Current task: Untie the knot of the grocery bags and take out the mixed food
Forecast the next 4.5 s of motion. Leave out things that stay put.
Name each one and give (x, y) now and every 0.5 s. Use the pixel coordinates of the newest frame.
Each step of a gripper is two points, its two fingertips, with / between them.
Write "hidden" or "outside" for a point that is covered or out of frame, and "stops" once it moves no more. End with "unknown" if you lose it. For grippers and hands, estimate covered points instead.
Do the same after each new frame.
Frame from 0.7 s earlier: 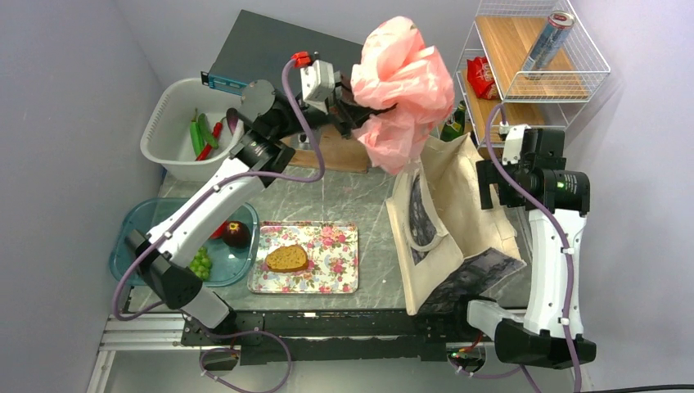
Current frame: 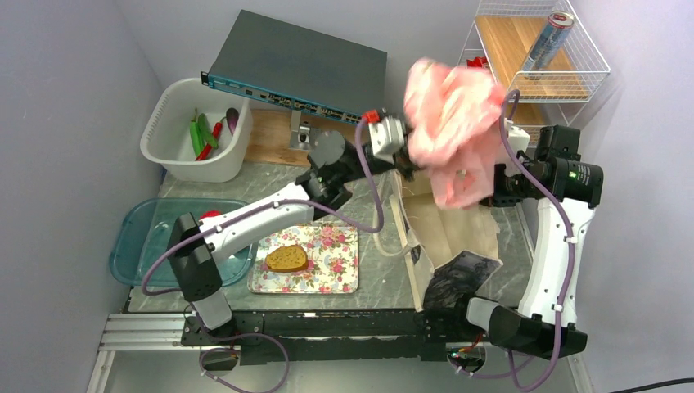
pink plastic grocery bag: (455, 128) (452, 164) (448, 199) (450, 224) (469, 230) (497, 229) (498, 229) (498, 228) (506, 230) hidden
beige canvas tote bag: (447, 226) (449, 223) (452, 221) (460, 221) (483, 228) (514, 220) (514, 218) (513, 216) (517, 216) (524, 217)
robot's left gripper: (458, 143)/(458, 143) (438, 184)/(438, 184) (413, 244)/(412, 257) (425, 143)/(424, 186) (380, 167)/(387, 198) (380, 162)/(387, 194) (362, 164)/(373, 191) (310, 148)/(328, 169) (285, 152)/(306, 173) (273, 160)/(295, 177)
robot's right gripper: (472, 199)/(472, 199) (484, 192)/(484, 192) (492, 188)/(492, 188) (502, 192)/(502, 192) (578, 222)/(578, 222) (561, 197)/(603, 188) (480, 173)/(513, 152) (388, 217)/(397, 188) (476, 251)/(484, 223) (453, 203)/(469, 174)

